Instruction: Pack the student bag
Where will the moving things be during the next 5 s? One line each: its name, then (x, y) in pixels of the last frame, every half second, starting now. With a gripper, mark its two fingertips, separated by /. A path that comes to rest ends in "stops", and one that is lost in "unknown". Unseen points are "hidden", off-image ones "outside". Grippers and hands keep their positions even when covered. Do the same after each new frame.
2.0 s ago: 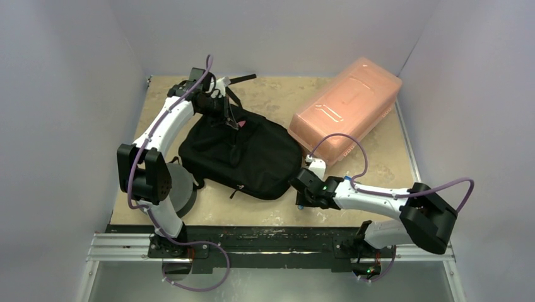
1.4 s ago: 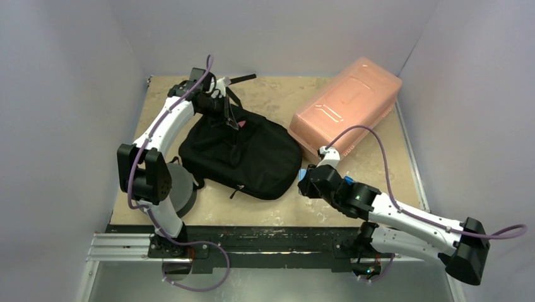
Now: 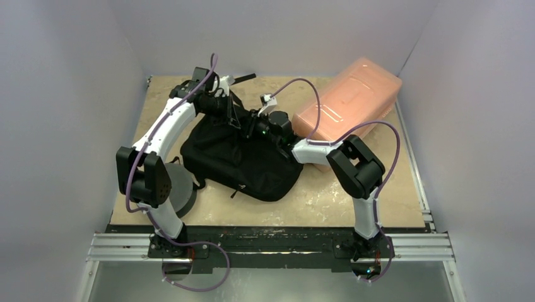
small grey cylinder with blue cap: hidden hidden (351, 183) hidden (351, 183) (351, 183) (351, 183) (351, 183) (351, 179) (353, 179) (332, 185)
robot's right gripper: (234, 124)/(237, 124) (235, 129)/(243, 127) (250, 136)/(260, 134) (295, 138)/(316, 136) (357, 146)/(375, 161) (370, 157)/(383, 176) (355, 174)/(366, 192) (351, 174)/(358, 193) (355, 175)/(358, 186) (359, 174)/(362, 182) (339, 181)/(346, 186)

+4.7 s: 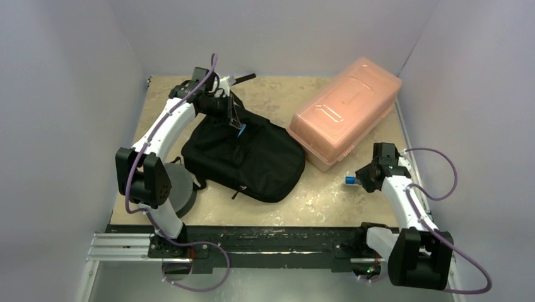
small grey cylinder with blue cap: (354, 180) (313, 190) (266, 158) (246, 135) hidden hidden hidden hidden hidden hidden hidden
robot's left gripper: (243, 128)/(243, 128) (243, 128)/(243, 128) (242, 128)/(242, 128) (242, 128)/(242, 128) (241, 128)/(241, 128) (242, 129)/(242, 129) (242, 128)/(242, 128) (242, 129)/(242, 129) (236, 125)/(246, 123) (204, 148)/(222, 147) (219, 171)/(228, 167)
robot's right gripper: (358, 177)/(363, 184) (314, 187)/(321, 188) (264, 150)/(271, 149) (244, 126)/(250, 126) (232, 132)/(239, 130) (236, 137)/(248, 133) (248, 133)/(248, 133) (232, 136)/(232, 136) (249, 138)/(255, 136) (235, 147)/(246, 134) (229, 135)/(235, 131)

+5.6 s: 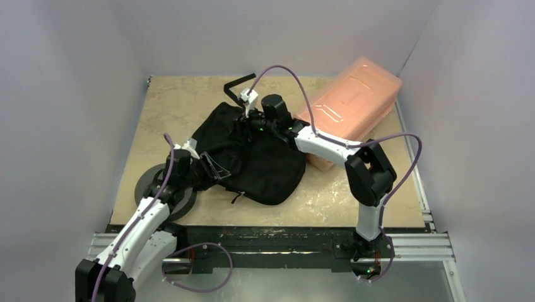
robot's left gripper: (224, 178)/(230, 174) (216, 181)/(225, 174) (217, 183)/(227, 175) (226, 181)/(235, 173) (232, 173)/(234, 172) (231, 170)/(231, 170) (229, 168)/(229, 168) (223, 169)/(223, 169) (223, 169)/(223, 169) (215, 180)/(226, 173) (194, 153)/(211, 147)
robot's right gripper: (227, 138)/(236, 128) (223, 155)/(234, 141) (228, 155)/(235, 147) (229, 150)/(229, 150) (230, 151)/(230, 151) (246, 131)/(246, 131) (251, 120)/(251, 120) (251, 119)/(251, 119) (257, 111)/(257, 111) (258, 112)/(274, 105) (272, 198)/(287, 186)

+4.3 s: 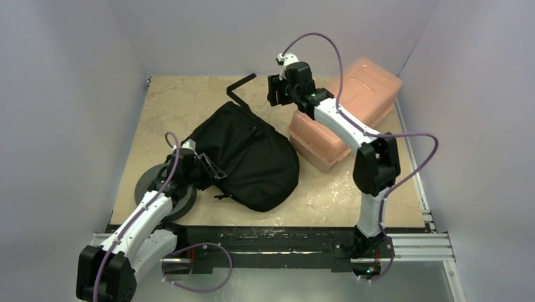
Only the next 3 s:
black backpack: (244, 158) (244, 158) (244, 158) (234, 149) (226, 137) (217, 125) (210, 114)
robot's left gripper: (219, 179)/(225, 175) (207, 167)/(222, 160) (180, 149)/(199, 144) (169, 156)/(190, 152) (164, 162)/(185, 159) (163, 164)/(184, 160) (161, 153)/(181, 149)
robot's right gripper: (267, 97)/(280, 94) (255, 179)/(269, 166) (275, 210)/(294, 199) (260, 184)/(280, 174) (238, 124)/(259, 116) (239, 107)/(261, 99) (309, 90)/(341, 88)

